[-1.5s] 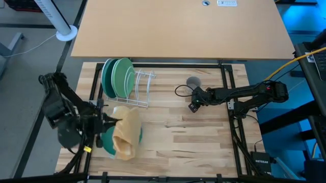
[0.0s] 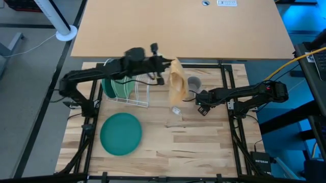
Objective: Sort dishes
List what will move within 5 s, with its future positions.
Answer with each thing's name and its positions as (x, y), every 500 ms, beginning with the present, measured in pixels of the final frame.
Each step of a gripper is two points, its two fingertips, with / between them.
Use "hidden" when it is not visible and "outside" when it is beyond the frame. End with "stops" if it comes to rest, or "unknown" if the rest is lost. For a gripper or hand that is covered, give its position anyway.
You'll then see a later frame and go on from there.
yellow checked towel: (177, 85) (175, 88) (173, 91) (171, 94) stops
dark teal plate: (121, 134) (121, 134) (121, 134) (121, 134) (121, 134) (121, 134) (120, 135) (124, 135) (129, 133) (136, 130) (139, 129)
robot's left gripper: (175, 61)/(175, 61) (181, 80)/(181, 80) (167, 88)/(167, 91) (160, 91)/(160, 97) (139, 107)/(138, 112) (137, 115)/(135, 119) (132, 115)/(131, 119) (132, 116)/(132, 116) (137, 112)/(137, 112) (144, 107)/(144, 107) (146, 106)/(146, 106)
robot's right gripper: (205, 106)/(210, 101) (215, 106)/(220, 102) (215, 105)/(220, 101) (215, 105)/(220, 101) (214, 105)/(219, 101) (212, 105)/(216, 100) (212, 105)/(216, 100) (212, 105)/(216, 100) (211, 105)/(215, 100) (203, 111)/(206, 106) (192, 114)/(195, 109)

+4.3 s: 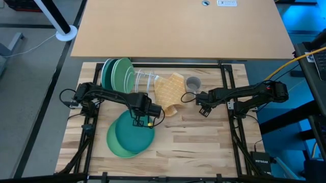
dark teal plate: (135, 131) (138, 129) (140, 128) (143, 127) (142, 129) (142, 131) (142, 133) (143, 134) (144, 136) (143, 136) (139, 135)
light green plate: (127, 136) (129, 137) (130, 137) (131, 138) (132, 138) (133, 138) stops
robot's right gripper: (207, 107)/(210, 102) (199, 112)/(202, 107) (182, 121)/(183, 116) (172, 114)/(174, 112) (165, 121)/(167, 118) (156, 125)/(159, 121) (159, 122)/(160, 121) (160, 121)/(160, 121) (159, 120)/(160, 120) (159, 120)/(160, 119) (159, 124)/(161, 121)

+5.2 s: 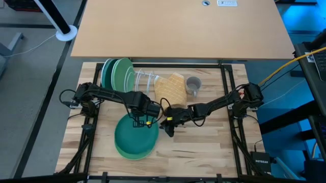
yellow checked towel: (170, 94) (170, 94) (170, 94) (170, 94) (170, 94) (170, 94) (170, 96) (172, 99) (174, 103) stops
dark teal plate: (137, 134) (137, 106) (138, 77) (140, 55) (142, 59) (144, 62) (146, 67) (147, 73) (148, 76) stops
light green plate: (135, 138) (136, 138) (137, 138) (137, 138) (137, 138) (137, 138) (137, 138) (136, 140) (135, 144) stops
white wire dish rack: (130, 88) (130, 88) (130, 88) (130, 89) (131, 90) (131, 91) (132, 93) (132, 95) stops
light green plate: (124, 78) (124, 78) (124, 78) (124, 78) (124, 80) (125, 81) (126, 83) (127, 85) stops
dark teal plate: (115, 78) (115, 78) (115, 78) (115, 78) (116, 79) (117, 80) (118, 81) (119, 82) stops
pale blue plate: (111, 77) hidden hidden hidden hidden (114, 78) (114, 79) (116, 80) stops
robot's left gripper: (139, 110)/(139, 110) (137, 103)/(137, 103) (124, 70)/(124, 70) (114, 49)/(114, 49) (121, 50)/(121, 50) (127, 54)/(127, 54) (134, 61)/(134, 61) (137, 66)/(137, 66) (138, 70)/(138, 70) stops
robot's right gripper: (160, 127)/(161, 124) (163, 120)/(164, 116) (176, 104)/(177, 99) (181, 97)/(183, 93) (181, 96)/(183, 92) (181, 97)/(182, 93) (179, 101)/(180, 97) (176, 100)/(176, 96) (177, 79)/(179, 75) (172, 76)/(174, 72) (168, 72)/(170, 68)

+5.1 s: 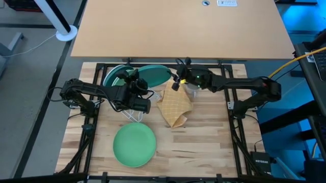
yellow checked towel: (174, 104) (174, 104) (175, 106) (175, 108) (176, 109) (177, 110) stops
dark teal plate: (148, 77) (148, 77) (147, 82) (145, 87) (144, 91) (143, 98) (142, 104) stops
light green plate: (134, 145) (134, 145) (133, 147) (133, 149) (133, 151) (133, 154) (134, 156) stops
white wire dish rack: (133, 97) (132, 98) (132, 100) (132, 101) (133, 103) (134, 106) (135, 108) stops
light green plate: (127, 87) (127, 87) (127, 89) (127, 91) (128, 93) (129, 96) (130, 98) stops
dark teal plate: (120, 83) (120, 83) (120, 84) (120, 86) (120, 87) (122, 90) (123, 93) stops
pale blue plate: (117, 81) (117, 81) (117, 82) (117, 83) (117, 85) (119, 88) (120, 91) stops
robot's left gripper: (138, 69)/(138, 69) (138, 69)/(138, 70) (139, 73)/(140, 75) (139, 76)/(142, 79) (140, 82)/(142, 86) (141, 90)/(143, 94) (141, 92)/(144, 95) (141, 92)/(144, 95) (141, 93)/(144, 97) (141, 122)/(143, 128) (123, 136)/(125, 141)
robot's right gripper: (167, 71)/(169, 67) (166, 72)/(167, 70) (163, 72)/(163, 71) (158, 76)/(158, 76) (157, 77)/(157, 77) (155, 82)/(155, 81) (152, 88)/(152, 88) (152, 89)/(152, 87) (153, 85)/(154, 80) (156, 79)/(158, 75) (154, 93)/(156, 88)

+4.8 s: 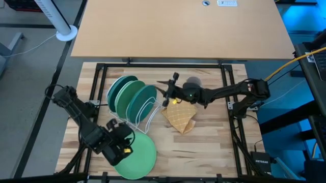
light green plate: (134, 156) (134, 156) (135, 156) (135, 155) (135, 155) (138, 154) (141, 152) (145, 151) (145, 153) (146, 154) (150, 151)
robot's left gripper: (130, 133)/(132, 138) (117, 137)/(121, 141) (119, 137)/(122, 140) (120, 137)/(123, 141) (122, 139)/(122, 139) (125, 138)/(125, 138) (127, 135)/(127, 135) (132, 131)/(132, 131) (132, 134)/(132, 134) (133, 134)/(133, 134) (136, 133)/(136, 133)
robot's right gripper: (155, 86)/(157, 81) (155, 106)/(156, 101) (162, 130)/(162, 125) (168, 143)/(167, 138) (170, 147)/(169, 142) (167, 140)/(167, 135) (165, 133)/(166, 129) (163, 137)/(164, 133) (163, 136)/(164, 132) (163, 138)/(164, 134) (167, 139)/(168, 135)

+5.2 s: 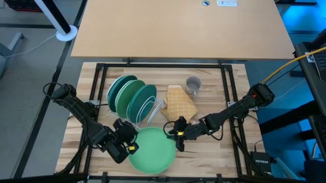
light green plate: (152, 150) (156, 147) (158, 148) (156, 146) (147, 133) (140, 113) (144, 113) (148, 112) (150, 112) stops
robot's left gripper: (138, 133)/(138, 133) (139, 135)/(140, 137) (134, 148)/(136, 152) (120, 155)/(122, 159) (116, 155)/(118, 159) (121, 152)/(122, 157) (121, 152)/(123, 156) (122, 151)/(123, 155) (122, 150)/(124, 154) (123, 150)/(125, 154) (121, 125)/(123, 129)
robot's right gripper: (167, 137)/(167, 133) (167, 127)/(167, 127) (167, 127)/(167, 127) (164, 128)/(164, 128) (157, 116)/(157, 116) (152, 95)/(152, 95) (150, 92)/(150, 92) (153, 97)/(153, 96) (154, 100)/(154, 97) (153, 104)/(153, 99) (159, 97)/(160, 91)

